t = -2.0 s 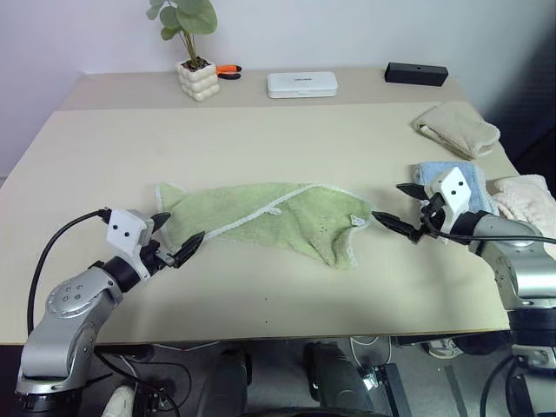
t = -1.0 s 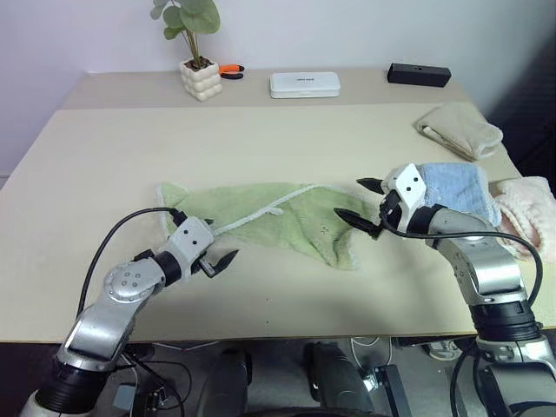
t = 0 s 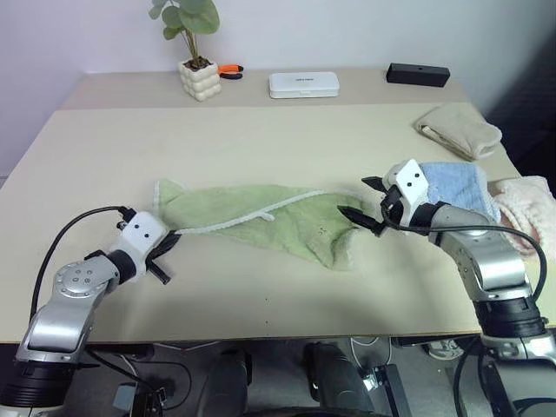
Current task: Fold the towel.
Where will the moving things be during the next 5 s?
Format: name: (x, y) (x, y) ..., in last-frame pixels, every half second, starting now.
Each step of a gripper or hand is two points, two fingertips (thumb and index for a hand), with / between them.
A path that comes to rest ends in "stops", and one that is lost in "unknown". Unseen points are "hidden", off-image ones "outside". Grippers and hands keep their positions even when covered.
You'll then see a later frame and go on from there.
green towel: (269, 221) (268, 221) (267, 190) (260, 158) (246, 200) (244, 214) (246, 212) (248, 210) (252, 210) (253, 208) (269, 205)
left gripper: (176, 231)/(182, 235) (170, 227)/(174, 230) (156, 177)/(160, 180) (129, 129)/(133, 133) (111, 207)/(117, 210) (108, 220)/(117, 223) (111, 193)/(126, 198) (113, 165)/(136, 172) (217, 199)/(235, 217) (261, 214)/(278, 234) (264, 215)/(281, 235)
right gripper: (361, 180)/(337, 207) (353, 191)/(340, 206) (359, 153)/(357, 156) (370, 116)/(368, 120) (359, 189)/(356, 197) (357, 200)/(351, 212) (365, 184)/(355, 202) (374, 168)/(358, 192) (352, 226)/(330, 235) (340, 213)/(338, 220) (373, 199)/(374, 205)

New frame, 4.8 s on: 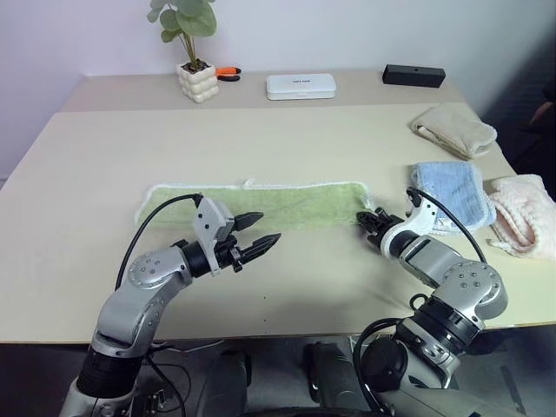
green towel: (255, 207) (291, 202) (279, 206) (267, 209) (263, 210) (263, 210) (265, 210) (268, 209) (215, 202) (238, 200) (245, 203)
left gripper: (264, 214)/(281, 234) (264, 217)/(281, 237) (259, 215)/(278, 233) (255, 212)/(275, 228) (241, 213)/(262, 225) (199, 229)/(230, 231) (185, 221)/(201, 224) (199, 214)/(205, 220) (141, 186)/(145, 189) (241, 191)/(242, 195) (254, 199)/(273, 207)
right gripper: (357, 213)/(357, 219) (398, 178)/(399, 184) (361, 177)/(357, 187) (325, 175)/(315, 191) (298, 190)/(292, 199) (294, 180)/(284, 199) (281, 176)/(268, 214) (266, 187)/(255, 231) (268, 194)/(258, 238) (274, 195)/(264, 237) (282, 197)/(271, 237)
human hand: (539, 118)/(530, 124) (527, 110)/(519, 116) (528, 110)/(519, 116) (529, 110)/(520, 116) (531, 110)/(522, 116) (531, 112)/(522, 117) (535, 117)/(526, 122) (542, 119)/(533, 124) (545, 121)/(536, 126) (541, 120)/(533, 125) (540, 119)/(531, 124)

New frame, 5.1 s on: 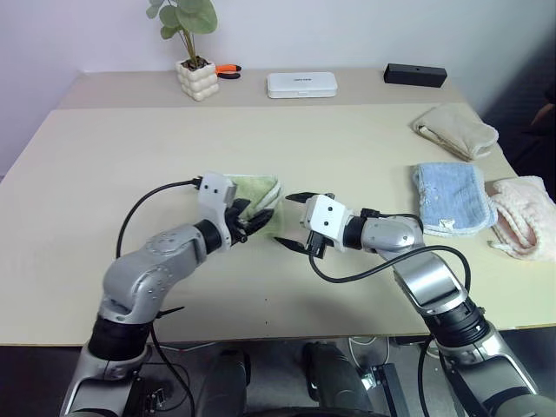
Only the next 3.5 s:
green towel: (244, 204) (245, 205) (245, 208) (244, 208) (250, 206) (196, 209) (128, 214) (60, 219)
left gripper: (250, 201)/(274, 209) (196, 164)/(200, 167) (221, 200)/(223, 204) (179, 204)/(198, 201) (230, 204)/(235, 209) (177, 210)/(180, 217) (92, 218)/(97, 224) (6, 226)/(14, 231)
right gripper: (284, 197)/(273, 237) (281, 168)/(278, 174) (261, 202)/(258, 206) (275, 201)/(267, 234) (272, 201)/(263, 247) (275, 200)/(265, 245) (280, 197)/(270, 241) (286, 195)/(275, 236)

